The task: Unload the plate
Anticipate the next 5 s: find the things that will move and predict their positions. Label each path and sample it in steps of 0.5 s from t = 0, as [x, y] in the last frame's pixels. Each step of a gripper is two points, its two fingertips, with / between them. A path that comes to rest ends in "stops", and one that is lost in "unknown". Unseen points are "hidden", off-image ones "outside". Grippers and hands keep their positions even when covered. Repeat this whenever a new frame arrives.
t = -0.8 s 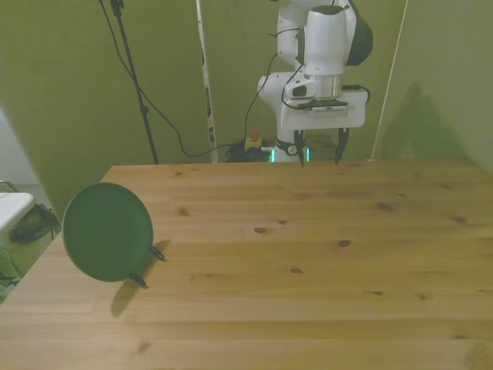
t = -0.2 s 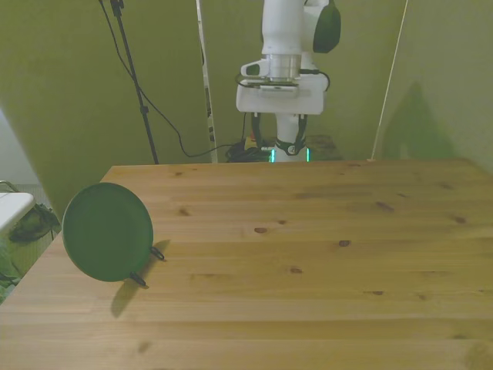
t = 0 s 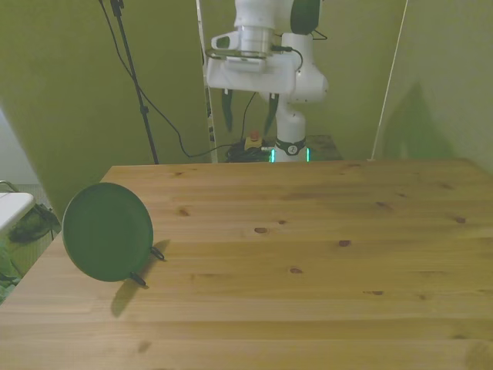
green plate: [108, 232] [108, 232] [108, 232] [108, 232] [108, 232] [108, 231] [107, 231] [107, 230] [103, 229] [134, 209] [221, 209]
gripper: [234, 131]/[266, 134] [166, 103]/[198, 108] [134, 117]/[166, 125] [94, 133]/[123, 150] [84, 161]/[113, 181] [76, 171]/[105, 192] [72, 178]/[96, 196] [78, 185]/[92, 196] [85, 191]/[86, 191] [91, 167]/[91, 167] [196, 182]/[196, 182]

